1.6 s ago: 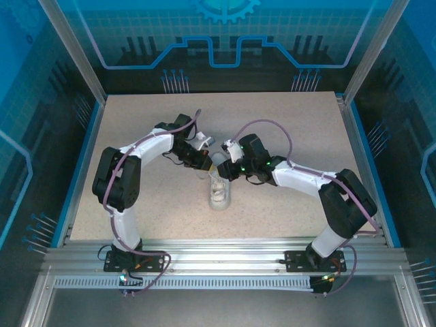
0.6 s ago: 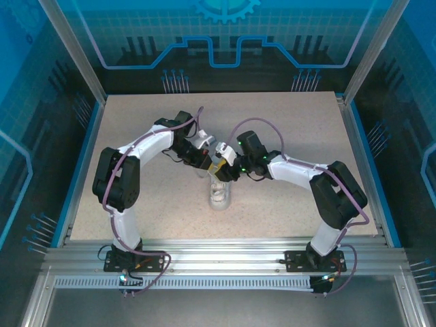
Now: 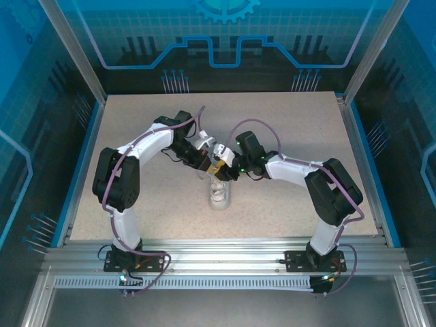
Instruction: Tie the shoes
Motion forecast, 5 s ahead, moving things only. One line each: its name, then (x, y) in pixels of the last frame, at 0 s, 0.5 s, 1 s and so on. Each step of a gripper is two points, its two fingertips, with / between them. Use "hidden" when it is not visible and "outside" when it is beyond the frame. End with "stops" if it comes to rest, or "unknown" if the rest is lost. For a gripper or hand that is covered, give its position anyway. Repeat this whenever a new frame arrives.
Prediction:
robot's left gripper: (210, 171)/(210, 171) (210, 172)/(210, 172) (210, 172)/(210, 172) (213, 170)/(213, 170) (210, 165)/(214, 168) (200, 166)/(202, 167) (213, 179)/(217, 182) (216, 177)/(219, 180) (219, 179)/(219, 179) (206, 174)/(206, 174) (200, 181)/(208, 186)
robot's right gripper: (214, 173)/(217, 167) (212, 173)/(213, 169) (214, 175)/(214, 175) stops

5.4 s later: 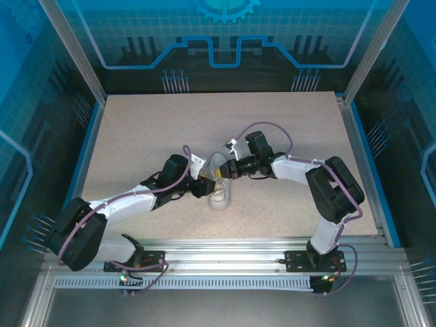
white shoelace: (218, 183) (217, 183) (214, 183) (210, 183) (208, 183) (208, 183) (208, 183) (208, 183) (209, 184) (212, 185) (214, 185)
robot's left gripper: (209, 180)/(215, 183) (209, 181)/(209, 181) (172, 162)/(176, 164) (181, 172)/(186, 174) (165, 177)/(170, 176) (167, 176)/(172, 173) (174, 173)/(178, 171) (173, 170)/(176, 169) (179, 165)/(185, 165) (192, 158)/(199, 167) (200, 168)/(202, 179)
robot's right gripper: (217, 174)/(217, 174) (217, 174)/(217, 174) (216, 174)/(216, 174) (214, 168)/(219, 166) (205, 167)/(212, 160) (184, 193)/(196, 189) (186, 190)/(201, 192) (190, 190)/(190, 190) (195, 185)/(195, 185) (215, 186)/(215, 186) (223, 186)/(223, 186)

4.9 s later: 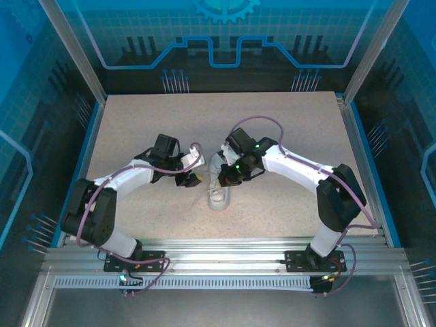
robot's left gripper: (198, 168)/(201, 179) (205, 166)/(206, 175) (202, 167)/(202, 167) (173, 173)/(173, 173) (149, 185)/(149, 185) (141, 193)/(141, 193) (134, 196)/(134, 196) (129, 195)/(129, 195) (129, 185)/(139, 188) (184, 181)/(190, 186) (199, 188)/(205, 192)
robot's right gripper: (221, 186)/(221, 186) (222, 185)/(222, 185) (226, 181)/(226, 181) (245, 181)/(245, 181) (256, 180)/(256, 180) (262, 183)/(262, 183) (262, 188)/(262, 188) (263, 187)/(263, 187) (256, 176)/(264, 171) (245, 182)/(252, 176) (241, 181)/(248, 176)

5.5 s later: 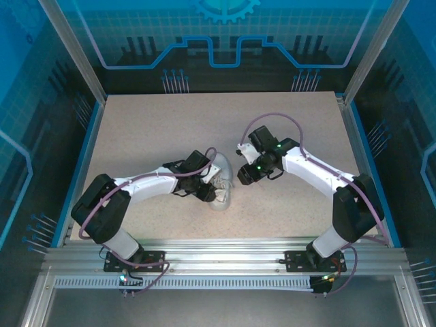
robot's left gripper: (207, 191)/(214, 195) (204, 194)/(204, 194) (203, 190)/(204, 191) (202, 193)/(206, 195) (204, 188)/(204, 188) (215, 174)/(215, 174) (217, 169)/(217, 169) (219, 166)/(219, 166) (219, 164)/(219, 164) (209, 165)/(214, 168) (214, 165)/(219, 168)
robot's right gripper: (242, 179)/(249, 175) (243, 183)/(251, 179) (240, 182)/(248, 178) (240, 182)/(248, 178) (239, 182)/(246, 178) (238, 181)/(244, 178) (227, 174)/(232, 170) (217, 180)/(222, 173) (214, 176)/(214, 176) stops

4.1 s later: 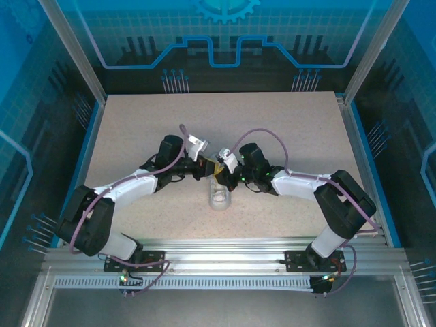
white shoelace: (221, 182) (221, 182) (221, 182) (222, 182) (225, 181) (225, 181) (224, 182) (223, 178) (216, 174) (215, 179) (215, 178)
robot's left gripper: (217, 165)/(218, 165) (208, 164)/(213, 167) (216, 166)/(219, 169) (218, 167)/(218, 167) (217, 165)/(217, 165) (219, 166)/(219, 166) (219, 167)/(219, 167) (219, 167)/(219, 167) (220, 171)/(220, 171) (222, 180)/(222, 180) (225, 176)/(225, 176)
robot's right gripper: (214, 176)/(214, 176) (214, 176)/(214, 176) (214, 179)/(214, 179) (214, 181)/(218, 175) (244, 171)/(252, 168) (251, 179)/(262, 177) (248, 181)/(250, 180) (253, 152)/(253, 152) (200, 129)/(200, 129) (180, 168)/(180, 168) (181, 162)/(188, 158)

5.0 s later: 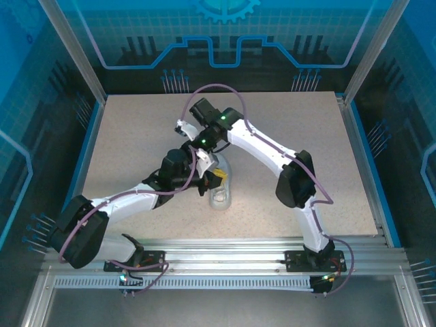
gray sneaker: (219, 181) (229, 191) (239, 200) (240, 202) (240, 202) (240, 202) (233, 192) (228, 185) stops
white shoelace: (215, 178) (221, 185) (226, 191) (227, 193) (227, 193) (227, 193) (224, 189) stops
robot's left gripper: (225, 176)/(225, 176) (239, 188)/(239, 188) (228, 173)/(228, 173) (218, 181)/(218, 181) (219, 178)/(219, 178) (218, 177)/(218, 177) (224, 178)/(224, 178) (223, 177)/(223, 177) (219, 179)/(219, 179) (221, 179)/(221, 179) (223, 178)/(223, 178)
robot's right gripper: (181, 163)/(188, 158) (203, 151)/(212, 148) (185, 145)/(195, 142) (224, 104)/(234, 106) (258, 189)/(264, 189) (258, 213)/(261, 213) (251, 192)/(254, 193) (233, 151)/(235, 151) (241, 165)/(248, 165) (236, 176)/(241, 176) (234, 171)/(238, 171)

